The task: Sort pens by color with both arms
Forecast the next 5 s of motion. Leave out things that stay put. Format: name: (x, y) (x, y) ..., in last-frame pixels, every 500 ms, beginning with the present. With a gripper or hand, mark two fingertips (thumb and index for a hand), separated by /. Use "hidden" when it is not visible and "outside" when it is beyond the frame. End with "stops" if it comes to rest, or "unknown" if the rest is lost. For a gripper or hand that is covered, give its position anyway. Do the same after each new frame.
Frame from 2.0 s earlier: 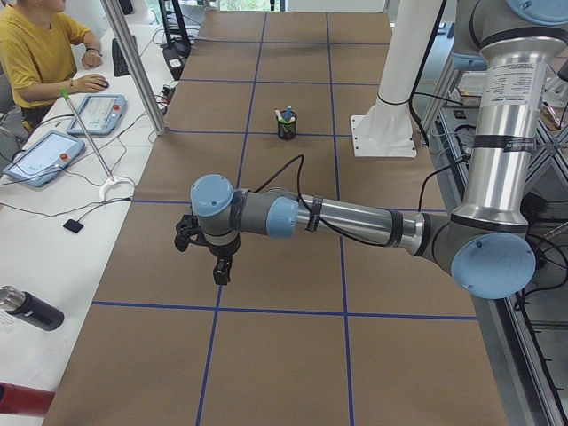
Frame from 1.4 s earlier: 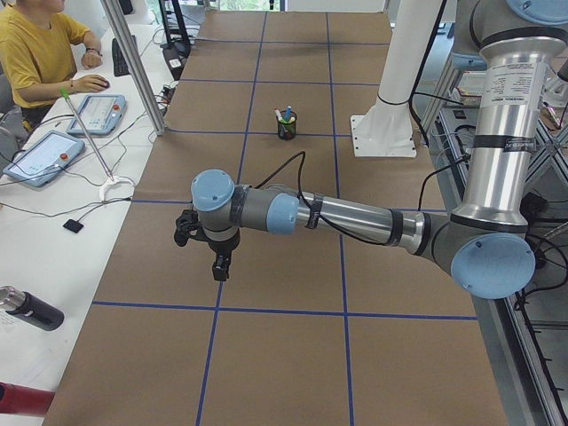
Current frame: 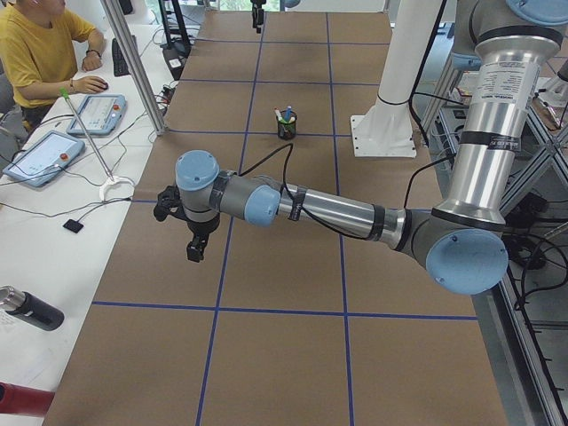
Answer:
blue highlighter pen: (288, 121) (288, 121) (288, 121) (288, 121) (288, 121) (288, 121) (288, 121) (288, 121) (288, 121) (287, 120) (280, 108)
robot's right gripper: (259, 35)/(256, 30) (271, 66)/(271, 62) (285, 90)/(284, 83) (294, 104)/(294, 97) (296, 109)/(295, 103) (293, 110)/(291, 106) (289, 110)/(288, 106) (288, 112)/(287, 108) (288, 113)/(287, 109) (288, 111)/(288, 110) (289, 105)/(289, 104)

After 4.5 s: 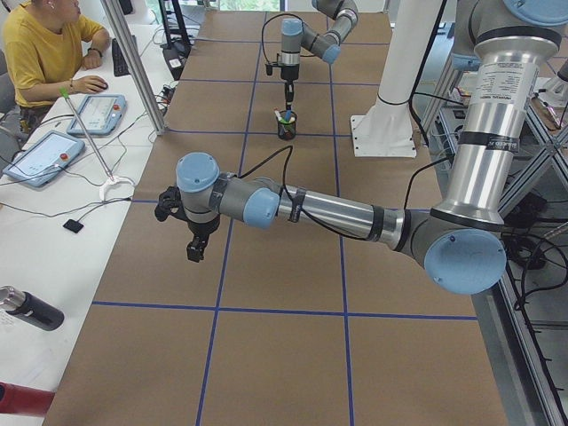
blue highlighter pen: (288, 121) (280, 109) (273, 97) (264, 88) (240, 94) (222, 103) (212, 111) (217, 114) (220, 118) (220, 118) hidden
robot's left gripper: (200, 257)/(213, 230) (200, 257)/(213, 230) (200, 257)/(213, 230) (199, 256)/(213, 229) (199, 256)/(213, 229) (200, 256)/(213, 229) (199, 259)/(213, 232) (193, 260)/(206, 233) (190, 255)/(204, 228) (188, 236)/(199, 210) (201, 196)/(211, 172)
robot's right gripper: (288, 111)/(288, 110) (289, 106)/(289, 105) (288, 88)/(287, 87) (272, 77)/(272, 76) (247, 85)/(248, 83) (223, 97)/(225, 95) (220, 108)/(222, 106) (224, 108)/(225, 106) (223, 109)/(227, 101) (223, 101)/(227, 93) (228, 85)/(232, 78)

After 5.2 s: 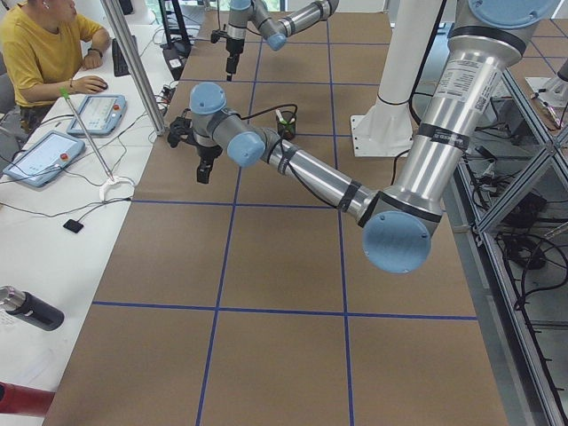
white marker with red cap: (283, 122) (283, 122) (283, 122) (283, 122) (283, 122) (283, 122) (283, 122) (283, 122) (283, 122) (282, 122) (278, 111)
robot's left gripper: (205, 181)/(214, 158) (228, 149)/(232, 131) (249, 125)/(248, 111) (260, 108)/(256, 98) (269, 108)/(265, 101) (274, 111)/(272, 107) (276, 113)/(274, 110) (277, 114)/(275, 111) (277, 114)/(276, 112) (277, 113)/(277, 112) (276, 103)/(275, 101)
robot's right gripper: (229, 81)/(234, 75) (232, 74)/(236, 68) (234, 74)/(237, 68) (236, 70)/(239, 65) stops

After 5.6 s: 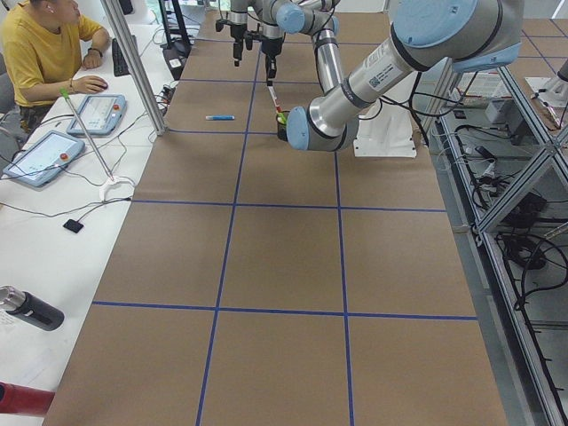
white marker with red cap: (274, 98) (243, 92) (228, 100) (216, 110) (204, 120) (208, 123) (213, 127) stops
robot's left gripper: (265, 82)/(264, 80) (242, 80)/(242, 77) (218, 95)/(218, 92) (203, 108)/(203, 104) (204, 110)/(205, 107) (213, 115)/(215, 99) (222, 114)/(225, 99) (224, 122)/(230, 108) (219, 133)/(229, 120) (217, 140)/(229, 126) (217, 140)/(230, 127)
robot's right gripper: (237, 67)/(240, 62) (237, 67)/(240, 62) (237, 67)/(240, 62) (237, 67)/(240, 62) (237, 68)/(240, 62) (237, 68)/(240, 62) (237, 67)/(239, 62) (241, 67)/(245, 61) (258, 79)/(263, 72) (277, 100)/(281, 92) (286, 110)/(288, 104)

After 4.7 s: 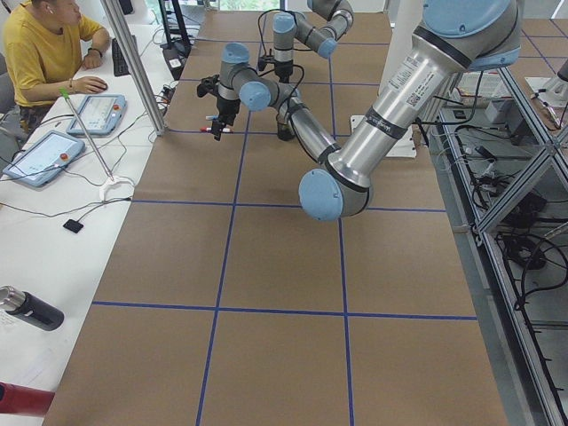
green highlighter pen: hidden hidden hidden hidden (286, 121) (286, 121) (286, 121) (275, 102) (266, 87) hidden hidden
hand on the right: (83, 65)/(86, 68) (83, 65)/(86, 68) (83, 65)/(86, 68) (83, 65)/(86, 68) (83, 65)/(86, 68) (83, 65)/(86, 68) (83, 65)/(86, 68) (79, 61)/(82, 65) (71, 50)/(73, 53) (52, 14)/(50, 10) (50, 8)/(47, 2)
robot's left gripper: (217, 140)/(230, 127) (217, 140)/(230, 127) (217, 140)/(230, 127) (217, 140)/(230, 127) (218, 140)/(230, 127) (218, 140)/(230, 127) (218, 140)/(230, 127) (218, 140)/(230, 127) (218, 140)/(230, 127) (215, 144)/(228, 130) (203, 155)/(220, 141)
robot's right gripper: (283, 107)/(285, 99) (285, 111)/(286, 106) (280, 116)/(280, 111) (280, 116)/(280, 112) (279, 116)/(279, 112) (278, 115)/(279, 112) (278, 113)/(278, 111) (276, 96)/(276, 95) (260, 81)/(261, 80) (239, 89)/(240, 87) (213, 101)/(215, 100)

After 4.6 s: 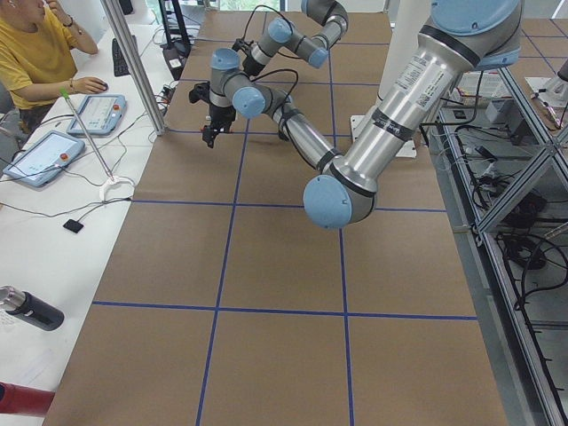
hand on the right: (48, 7)/(45, 2) (50, 8)/(48, 2) (52, 11)/(51, 5) (54, 22)/(54, 19) (53, 28)/(52, 31) (59, 25)/(58, 29) stops
robot's left gripper: (212, 146)/(227, 133) (202, 156)/(219, 142) (201, 157)/(219, 143) (201, 157)/(219, 143) (201, 157)/(219, 143) (203, 156)/(218, 140) (215, 148)/(225, 131) (241, 131)/(246, 114) (264, 121)/(265, 104) (273, 123)/(271, 106) (279, 124)/(278, 108)
robot's right gripper: (233, 93)/(235, 91) (210, 103)/(212, 101) (203, 114)/(205, 112) (211, 125)/(215, 120) (210, 127)/(216, 119) (208, 119)/(215, 109) (215, 100)/(222, 90) (224, 85)/(229, 76) (233, 76)/(236, 67) stops

